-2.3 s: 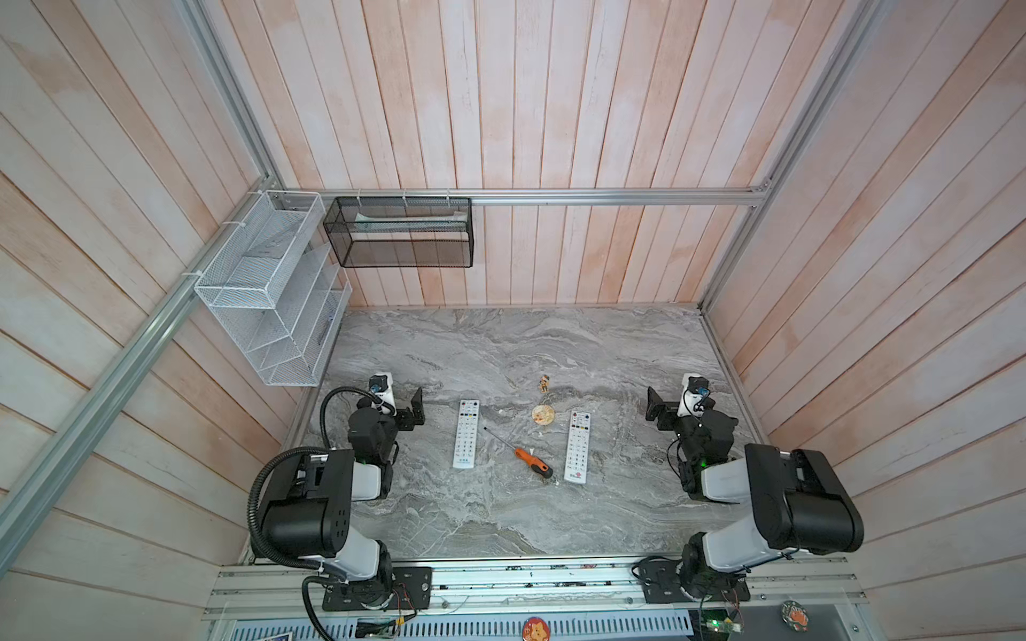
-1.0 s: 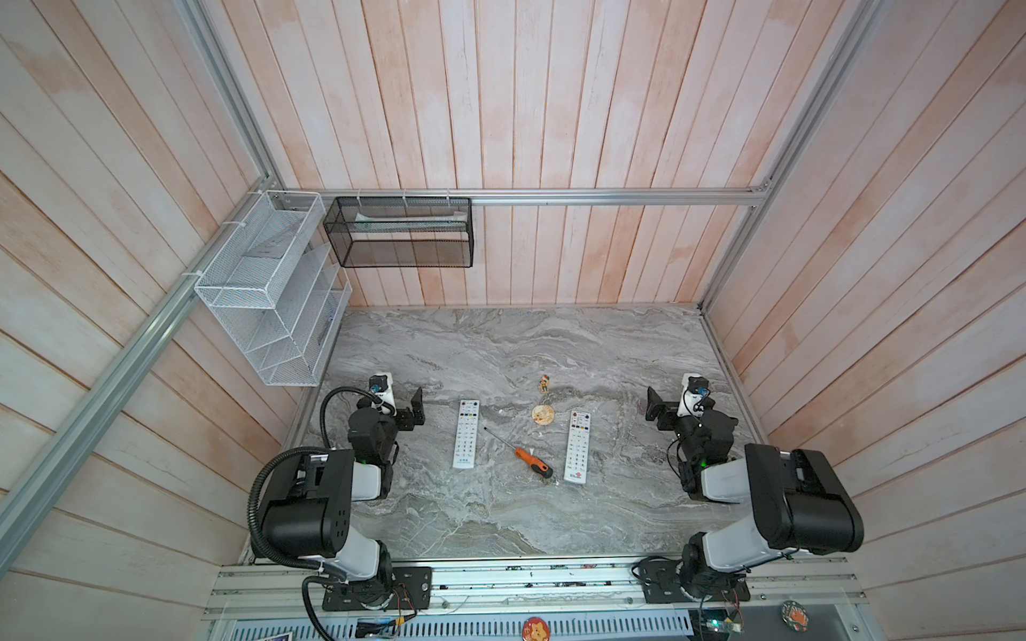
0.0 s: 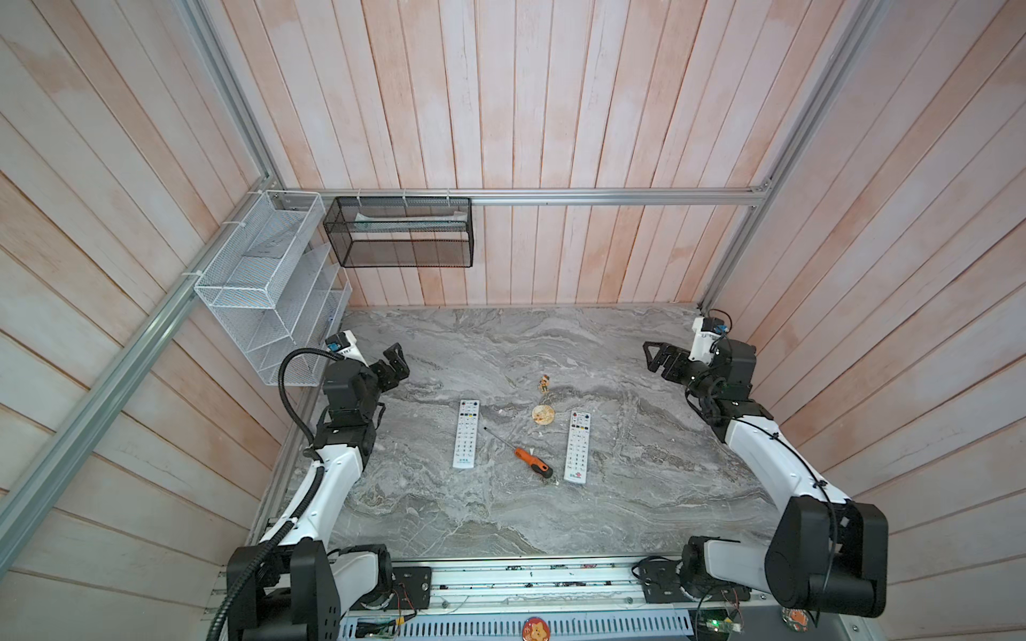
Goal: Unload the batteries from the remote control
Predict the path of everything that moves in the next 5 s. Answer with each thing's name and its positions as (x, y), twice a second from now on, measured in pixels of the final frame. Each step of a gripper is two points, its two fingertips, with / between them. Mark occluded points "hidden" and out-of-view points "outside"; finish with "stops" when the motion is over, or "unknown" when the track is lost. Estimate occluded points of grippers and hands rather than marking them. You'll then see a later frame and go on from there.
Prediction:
white remote control: (577, 447) (577, 447) (577, 447) (573, 433) (570, 419) (558, 404) (544, 396) (540, 399) (535, 399) (529, 395) (524, 393)
robot's left gripper: (364, 362)/(398, 346) (414, 390)/(443, 376) (419, 403)/(448, 390) (420, 404)/(449, 391) (426, 404)/(453, 391) (452, 379)/(468, 372) (506, 363)/(510, 370) (527, 368)/(530, 378) (532, 369)/(535, 375) (527, 368)/(533, 367) (507, 376)/(517, 367)
robot's right gripper: (645, 345)/(675, 354) (574, 409)/(609, 413) (561, 444)/(597, 445) (568, 449)/(593, 450) (570, 436)/(587, 437) (548, 408)/(552, 409) (543, 400)/(538, 398) (539, 406)/(532, 404) (539, 405)/(532, 403) (554, 383)/(551, 381) (531, 399)/(555, 382)

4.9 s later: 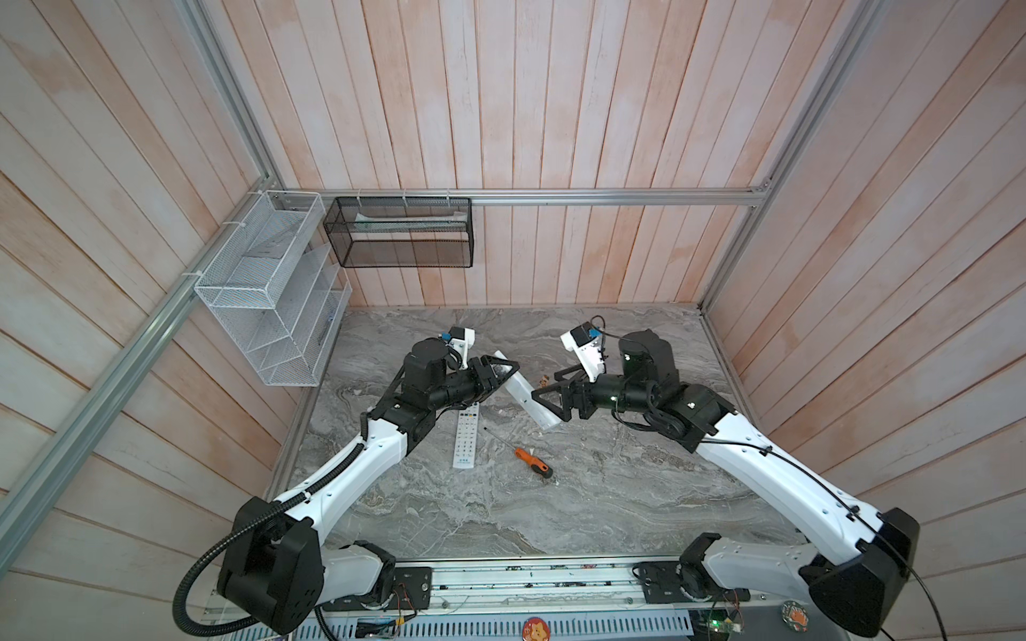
white remote control: (524, 393) (522, 396) (521, 399) (527, 402) (522, 414) (519, 417) (514, 413) (502, 429) (492, 448) (484, 464) (481, 472)
white battery cover: (542, 415) (540, 418) (539, 420) (545, 426) (543, 437) (540, 439) (536, 431) (523, 442) (511, 458) (502, 474) (500, 482)
robot's left gripper: (508, 375)/(517, 366) (506, 379)/(516, 369) (505, 383)/(515, 373) (491, 386)/(503, 376) (496, 396)/(498, 390) (496, 399)/(497, 396) (495, 395)/(496, 395) (487, 428)/(491, 426) (470, 461)/(474, 459) (463, 465)/(468, 463) (462, 467)/(466, 465)
robot's right gripper: (533, 394)/(554, 378) (526, 411)/(544, 398) (525, 413)/(528, 409) (536, 411)/(537, 409) (528, 432)/(528, 431) (527, 429)/(527, 428) (533, 407)/(538, 404) (543, 407)/(569, 409) (513, 453)/(542, 454) (492, 485)/(522, 487) (492, 475)/(519, 482)

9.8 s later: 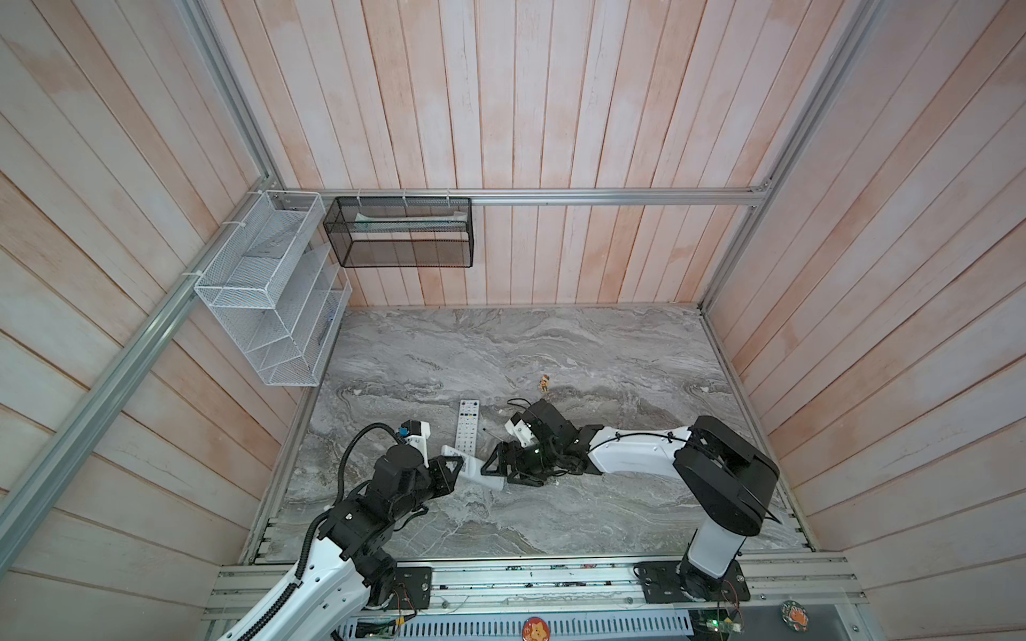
white remote control: (473, 470) (473, 470) (470, 465) (478, 468) (477, 466) (476, 466) (476, 466) (477, 465) (482, 463) (486, 463) (505, 470)
white battery cover: (491, 478) (491, 478) (487, 473) (507, 476) (508, 474) (507, 475) (515, 471) (533, 460) (558, 466) (565, 475) (564, 476)
robot's left gripper: (456, 463)/(461, 461) (456, 463)/(461, 461) (454, 461)/(459, 459) (463, 461)/(470, 460) (464, 458)/(470, 457) (462, 459)/(469, 458) (463, 460)/(470, 459) (463, 459)/(469, 459) (469, 457)/(475, 457) (467, 452)/(473, 451) (487, 457)/(492, 456)
robot's right gripper: (482, 472)/(506, 481) (481, 471)/(505, 479) (480, 468)/(506, 471) (507, 473)/(538, 473) (522, 461)/(554, 461) (504, 476)/(525, 475) (498, 475)/(509, 476) (506, 472)/(509, 472) (565, 459)/(570, 460) (558, 448)/(584, 445) (549, 451)/(575, 445)

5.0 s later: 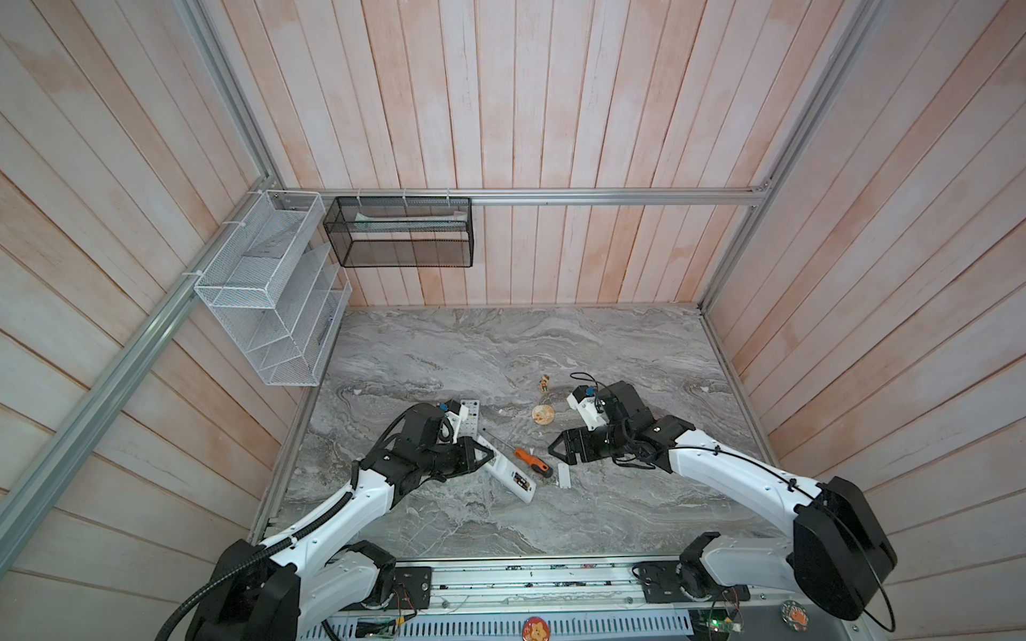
white remote control: (505, 470) (511, 484) (510, 495) stops
orange-handled screwdriver: (527, 458) (527, 458) (527, 458) (526, 458) (527, 438) (525, 433) (523, 437) (523, 428) (523, 414) (523, 408) (523, 406)
robot's left gripper: (487, 457)/(492, 456) (481, 471)/(493, 466) (464, 476)/(493, 465) (455, 457)/(487, 445) (466, 436)/(492, 426) (485, 411)/(497, 403) (490, 401)/(493, 399) (492, 395)/(492, 395) (485, 380)/(485, 380) stops
robot's right gripper: (549, 451)/(575, 445) (533, 463)/(557, 451) (528, 471)/(549, 456) (528, 469)/(537, 461) (533, 449)/(540, 441) (527, 450)/(534, 441) (525, 452)/(532, 443) (523, 449)/(539, 433) (540, 422)/(552, 420) (526, 422)/(530, 422) (527, 417)/(530, 416)

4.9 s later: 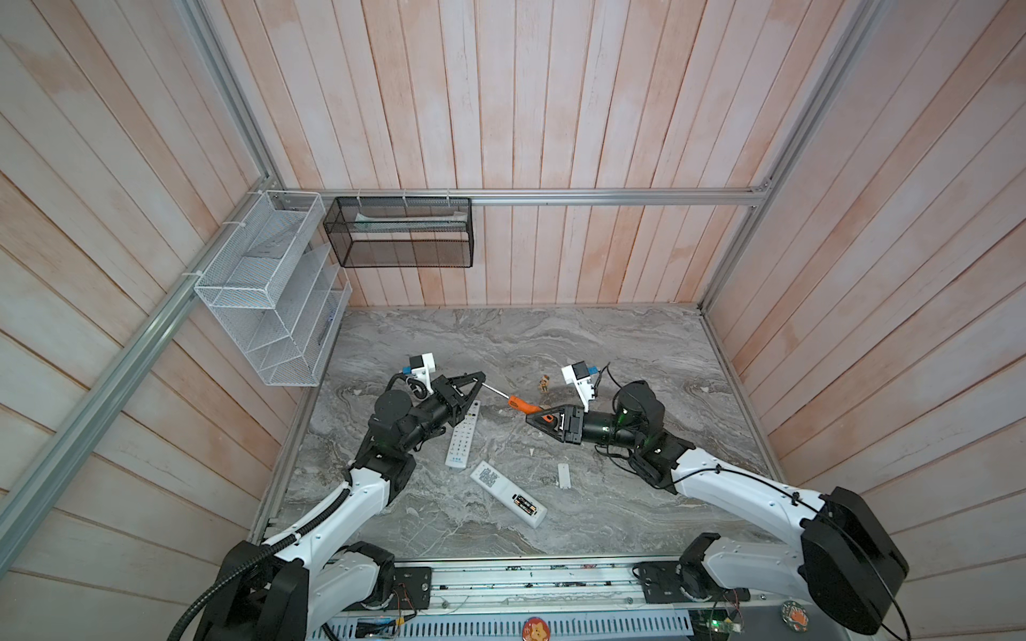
white remote control: (508, 494) (508, 494) (508, 494) (508, 494) (508, 494) (509, 493) (514, 489) (524, 492) (537, 492) stops
orange-handled screwdriver: (523, 405) (523, 407) (539, 393) (595, 376) (615, 377) (611, 380) (611, 380) (611, 386) (604, 454) (604, 471) (601, 470)
robot's left gripper: (483, 376)/(483, 375) (482, 378)/(482, 378) (476, 394)/(478, 378) (491, 413)/(523, 424) (501, 437)/(504, 476) (501, 456)/(494, 494) (499, 467)/(492, 495) (508, 479)/(507, 500) (522, 478)/(524, 507) stops
robot's right gripper: (527, 418)/(530, 418) (528, 412)/(530, 411) (541, 404)/(543, 404) (602, 380)/(608, 382) (621, 381)/(628, 383) (618, 386)/(624, 388) (618, 386)/(624, 388) (618, 390)/(625, 393) (609, 453)/(619, 453) (609, 470)/(620, 470) (605, 468)/(615, 467)

